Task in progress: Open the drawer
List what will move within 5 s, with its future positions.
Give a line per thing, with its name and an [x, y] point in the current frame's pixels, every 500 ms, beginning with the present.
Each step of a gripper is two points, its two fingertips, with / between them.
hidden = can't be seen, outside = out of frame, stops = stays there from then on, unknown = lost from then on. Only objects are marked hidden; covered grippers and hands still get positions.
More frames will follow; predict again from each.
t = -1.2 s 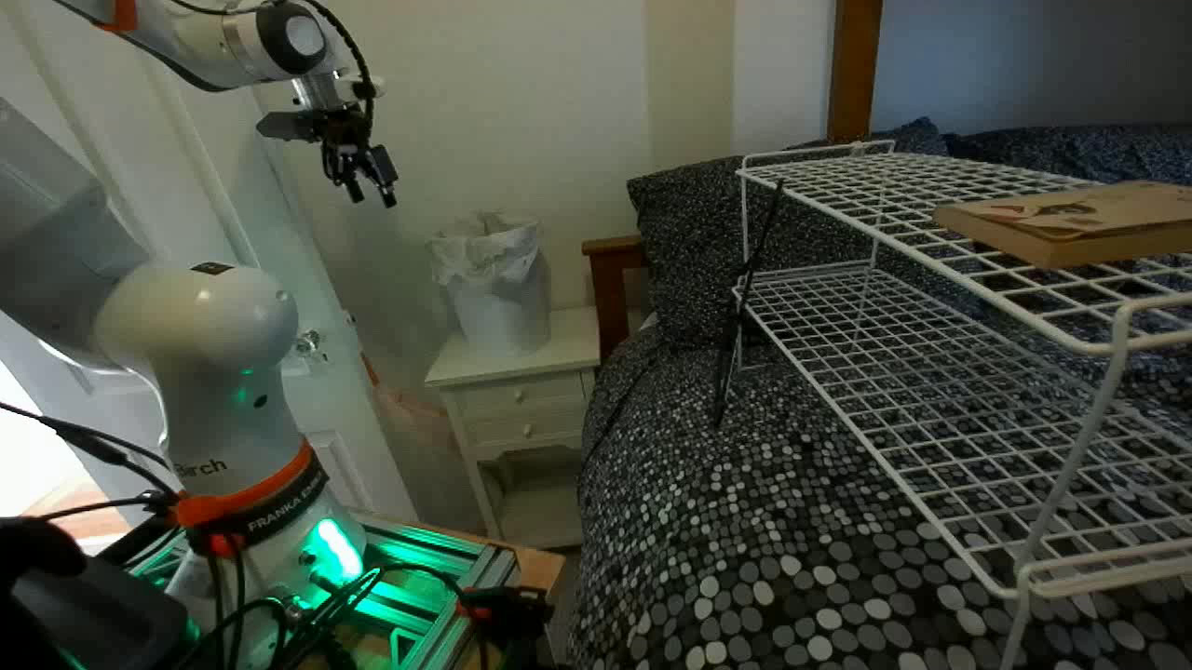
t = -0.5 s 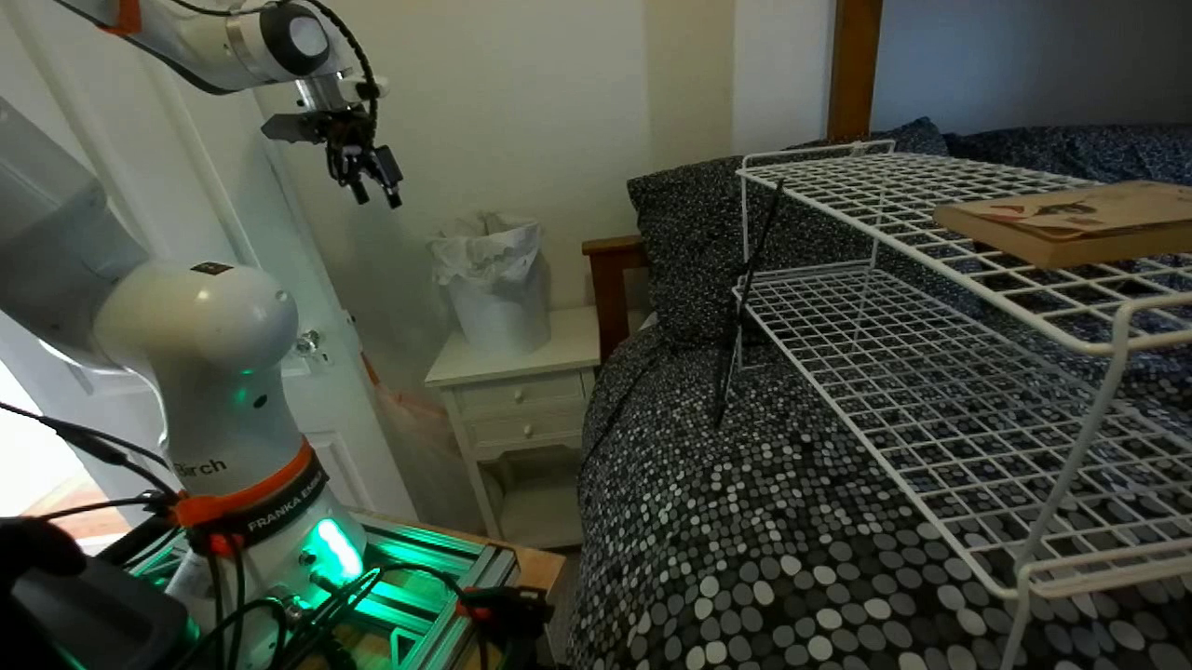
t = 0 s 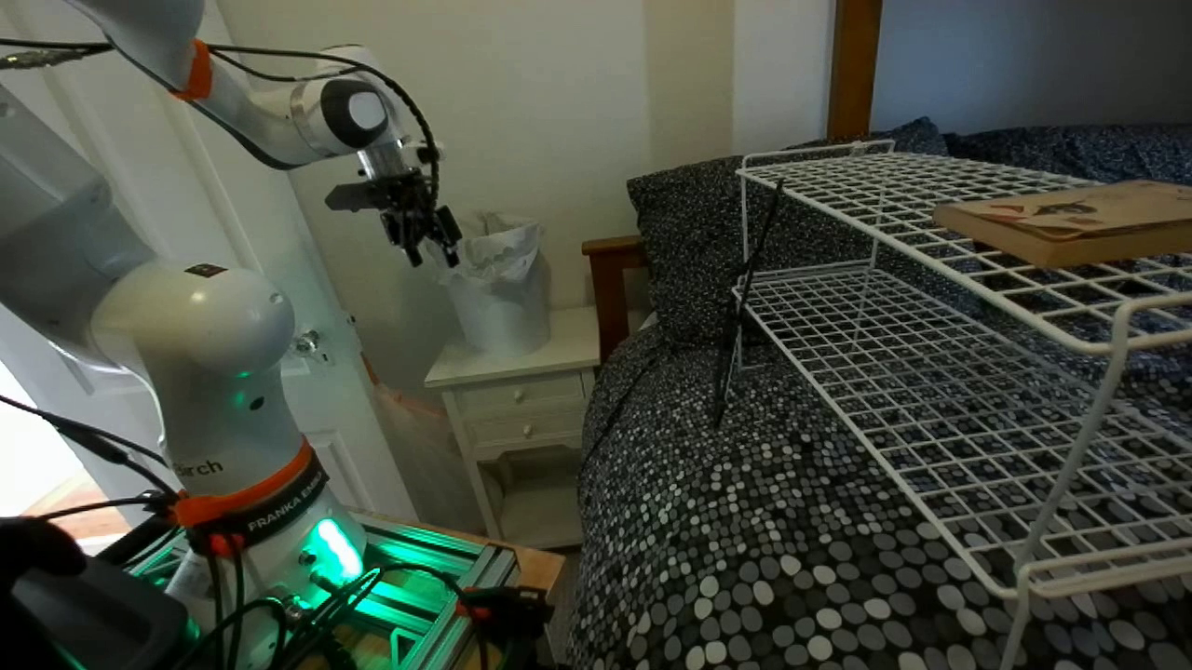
gripper: [456, 265]/[421, 266] [486, 317]/[446, 320] [505, 332]/[465, 335] [518, 342]/[477, 348] [532, 371]/[492, 378] [521, 387]/[482, 393] [518, 393]/[482, 398] [522, 387]/[487, 392] [530, 386]/[495, 391] [530, 391]/[495, 397] [524, 398]/[506, 401]

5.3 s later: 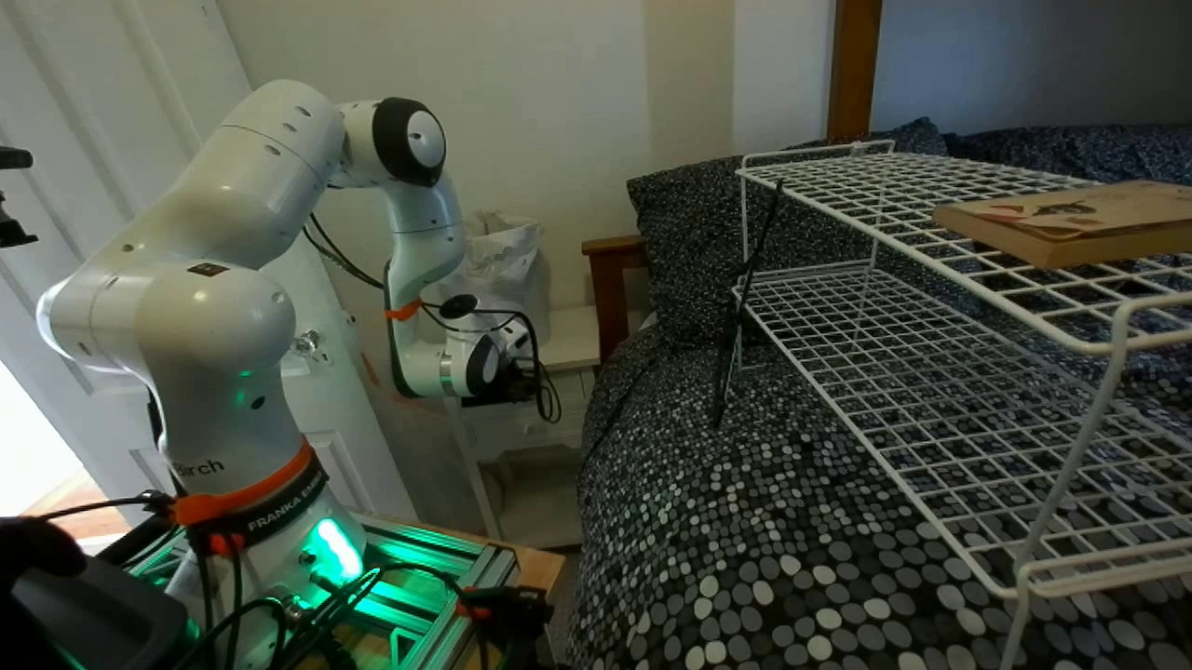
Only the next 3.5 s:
white drawer with knob: [520, 393] [520, 393] [518, 399] [517, 408] [515, 415] stops
gripper: [523, 398]/[515, 399] [524, 399]/[516, 400] [523, 408]/[514, 409] [521, 428]/[512, 430] [519, 441]/[510, 443] [526, 446]/[500, 450] [522, 421]/[482, 426] [511, 366]/[474, 365]

